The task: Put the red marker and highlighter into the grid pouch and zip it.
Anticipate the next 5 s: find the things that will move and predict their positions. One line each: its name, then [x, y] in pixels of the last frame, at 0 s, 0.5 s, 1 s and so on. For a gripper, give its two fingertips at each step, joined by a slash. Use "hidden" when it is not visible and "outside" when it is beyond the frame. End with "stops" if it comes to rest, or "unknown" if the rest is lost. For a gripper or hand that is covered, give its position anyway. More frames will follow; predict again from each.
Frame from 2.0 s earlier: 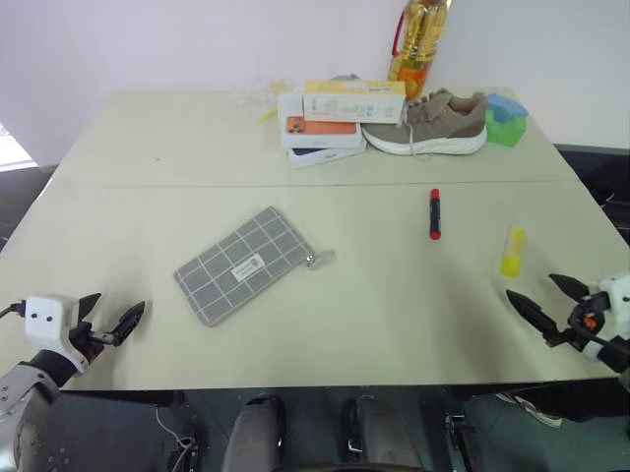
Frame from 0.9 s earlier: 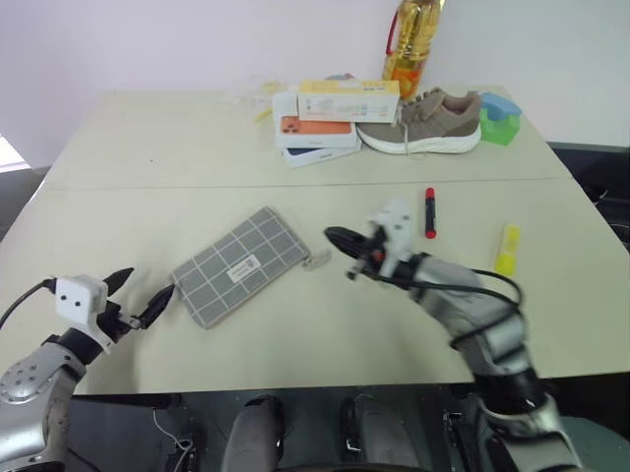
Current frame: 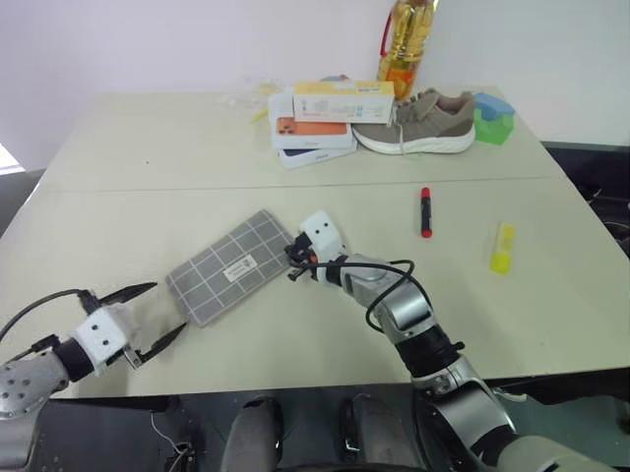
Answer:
grey grid zipper pouch: [239, 266] [239, 266] [257, 248] [276, 230] [282, 223] [282, 220] [290, 217] [304, 205] [317, 192] [321, 216] [320, 214]
left gripper: [157, 283]/[187, 322] [201, 269]/[203, 324] [221, 261]/[225, 291] [241, 253]/[247, 259] [246, 247]/[254, 252] [247, 247]/[255, 252] [258, 243]/[265, 249] [268, 233]/[274, 239] [278, 222]/[283, 229] [286, 239]/[289, 245] [286, 237]/[289, 243]
right gripper: [285, 250]/[291, 246] [285, 250]/[291, 246] [313, 231]/[334, 219] [341, 212]/[376, 193] [321, 221]/[353, 197] [335, 209]/[340, 206] [316, 222]/[321, 218] [307, 234]/[319, 211] [297, 246]/[317, 205] [407, 210]/[425, 188] [422, 209]/[426, 201]

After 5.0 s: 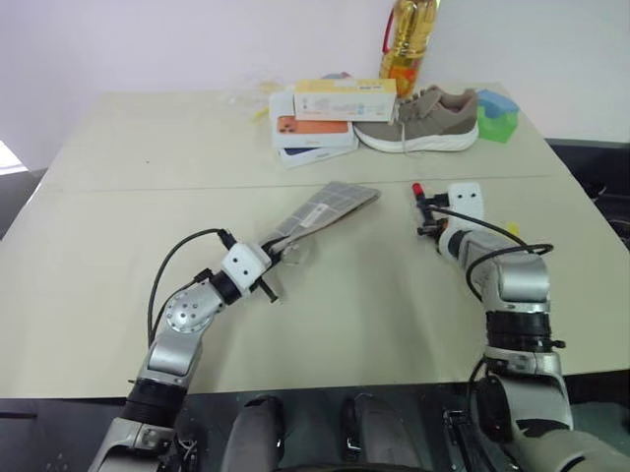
grey grid zipper pouch: [320, 214] [320, 217] [322, 223] [335, 237] [335, 235] [338, 229] [338, 228] [333, 220] [333, 218] [339, 222] [346, 237]
red and black marker: [425, 208] [409, 207] [383, 222] [350, 247] hidden hidden hidden hidden hidden hidden hidden
yellow highlighter: [507, 249] [507, 249] [507, 249] [507, 249] hidden [507, 249] [503, 243] [405, 229] [393, 234] [393, 236] [377, 243]
left gripper: [286, 237]/[289, 243] [283, 237]/[286, 244] [281, 237]/[284, 246] [297, 251]/[296, 259] [298, 248]/[297, 258] [306, 246]/[304, 255] [306, 243]/[305, 253] [294, 230]/[295, 239] [293, 230]/[295, 238] [299, 234]/[299, 242] [311, 244]/[310, 254]
right gripper: [422, 209]/[426, 201] [412, 215]/[416, 208] [392, 227]/[394, 221] [340, 247]/[351, 237] [375, 249]/[393, 201] [498, 244]/[524, 215] [494, 257]/[501, 231] [418, 246]/[425, 228] [404, 250]/[412, 233] [404, 251]/[412, 235] [383, 255]/[389, 235]

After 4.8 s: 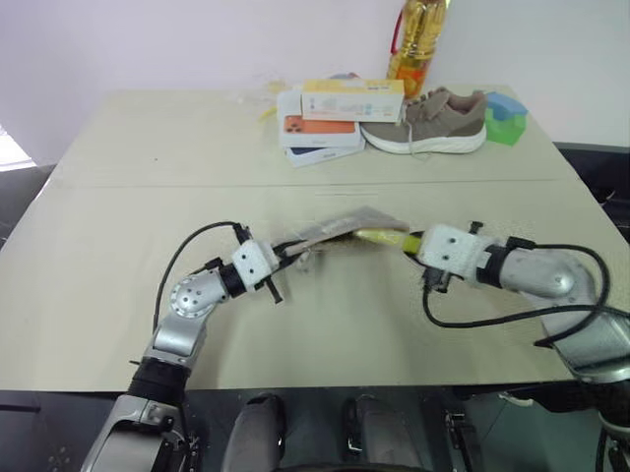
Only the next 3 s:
grey grid zipper pouch: [344, 231] [348, 245] [350, 225] [351, 206] [348, 194] [342, 212] [326, 233]
yellow highlighter: [388, 238] [360, 252] [360, 229] [360, 206] hidden hidden hidden
left gripper: [306, 241]/[305, 250] [319, 250]/[316, 261] [316, 234]/[317, 243] [313, 218]/[317, 225] [307, 207]/[313, 213] [297, 224]/[301, 230] [239, 242]/[260, 266]
right gripper: [403, 251]/[409, 234] [352, 261]/[358, 236] [347, 243]/[353, 226] [343, 226]/[348, 216] [362, 202]/[367, 197] [427, 199]/[432, 194] [442, 249]/[471, 230]

